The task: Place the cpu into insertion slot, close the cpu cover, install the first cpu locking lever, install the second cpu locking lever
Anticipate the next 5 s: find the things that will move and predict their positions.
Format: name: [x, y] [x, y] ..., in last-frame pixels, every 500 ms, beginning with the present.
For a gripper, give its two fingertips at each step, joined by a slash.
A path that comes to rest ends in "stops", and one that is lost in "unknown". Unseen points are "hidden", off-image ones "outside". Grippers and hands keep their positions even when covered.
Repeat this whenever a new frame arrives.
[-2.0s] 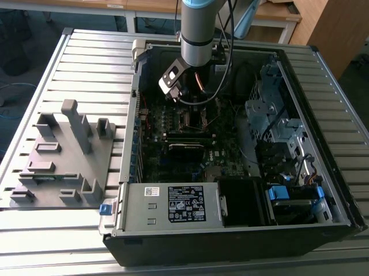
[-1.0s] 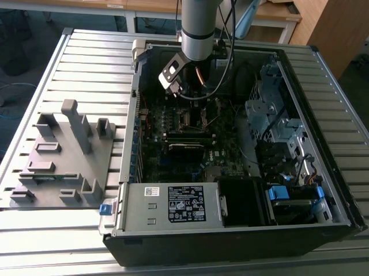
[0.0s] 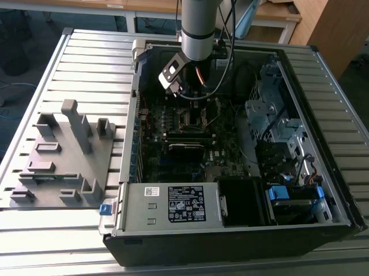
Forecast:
black robot gripper: [194, 124]/[194, 109] [194, 122]/[194, 111] [193, 120]/[193, 113] [193, 118]/[193, 115] stops

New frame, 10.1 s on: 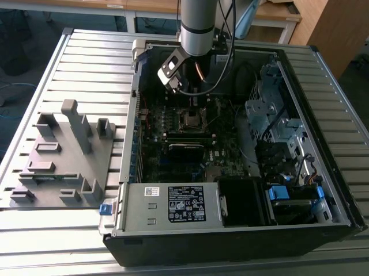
black robot gripper: [193, 116]/[193, 113] [193, 115]/[193, 112] [193, 114]/[193, 111] [193, 113]/[193, 109] [193, 110]/[193, 107] [194, 108]/[194, 105] [194, 106]/[194, 102] [194, 103]/[194, 100] [195, 101]/[195, 97] [195, 99]/[195, 95] [195, 97]/[195, 94]

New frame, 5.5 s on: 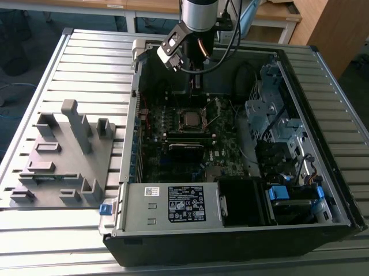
black robot gripper: [195, 96]/[195, 93] [195, 96]/[195, 93] [196, 96]/[196, 93] [198, 96]/[198, 93] [200, 96]/[200, 93] [202, 97]/[202, 93] [205, 97]/[205, 93] [207, 97]/[207, 93] [210, 97]/[210, 93] [213, 97]/[213, 93] [216, 97]/[216, 94]

